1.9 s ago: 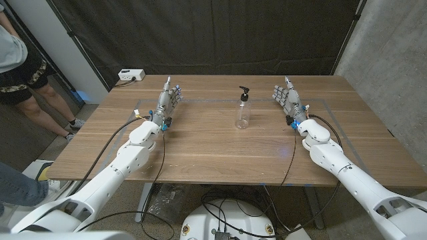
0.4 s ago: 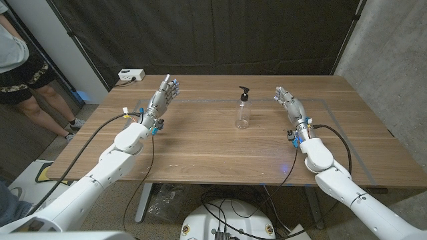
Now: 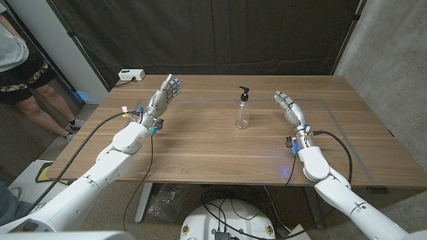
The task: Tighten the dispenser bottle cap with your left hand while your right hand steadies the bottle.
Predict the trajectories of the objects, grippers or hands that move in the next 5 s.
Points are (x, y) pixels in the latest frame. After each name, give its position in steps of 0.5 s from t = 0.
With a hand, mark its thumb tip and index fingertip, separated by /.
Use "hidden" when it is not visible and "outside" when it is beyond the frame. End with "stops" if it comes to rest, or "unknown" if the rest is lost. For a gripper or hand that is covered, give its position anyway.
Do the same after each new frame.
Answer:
left robot hand: (171, 75)/(177, 79) (172, 76)/(179, 80) (173, 77)/(179, 81) (174, 79)/(180, 82) (174, 80)/(180, 83) (175, 81)/(181, 84) (175, 81)/(181, 85) (175, 82)/(181, 86) (175, 83)/(181, 87) (185, 87)/(185, 88) (200, 93)/(196, 86)
right robot hand: (278, 93)/(277, 92) (266, 106)/(275, 96) (254, 112)/(265, 98) (246, 115)/(258, 98) (240, 113)/(252, 97) (236, 113)/(248, 97) (235, 115)/(247, 101) (234, 116)/(246, 104) (233, 118)/(246, 108) (233, 120)/(246, 110) (233, 122)/(245, 111)

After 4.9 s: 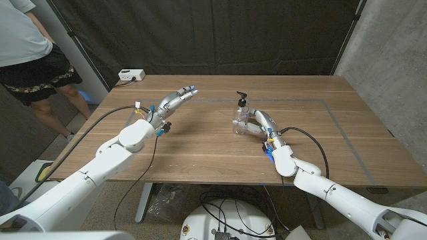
left robot hand: (197, 91)/(193, 87) (209, 97)/(204, 85) (215, 98)/(209, 86) (220, 99)/(213, 86) (221, 103)/(218, 90) (221, 109)/(222, 94) (221, 115)/(226, 97) (222, 117)/(230, 99) (224, 119)/(233, 101) (226, 121)/(237, 104) (227, 122)/(239, 105)

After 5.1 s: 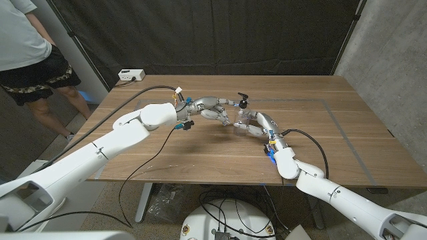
left robot hand: (228, 122)/(239, 105) (230, 119)/(240, 103) (229, 118)/(241, 102) (229, 118)/(242, 101) (235, 116)/(245, 100) (236, 109)/(248, 95) (230, 113)/(243, 98) (230, 116)/(241, 99) (231, 119)/(240, 100) stops

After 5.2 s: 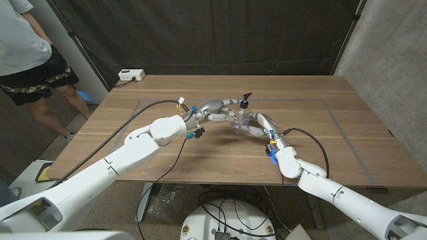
left robot hand: (235, 120)/(243, 101) (238, 118)/(243, 101) (230, 115)/(239, 99) (226, 115)/(234, 99) (229, 120)/(238, 101) (233, 121)/(242, 102) (238, 120)/(245, 101) (241, 112)/(251, 97) (231, 109)/(240, 93) (228, 111)/(238, 94) (232, 114)/(241, 96)

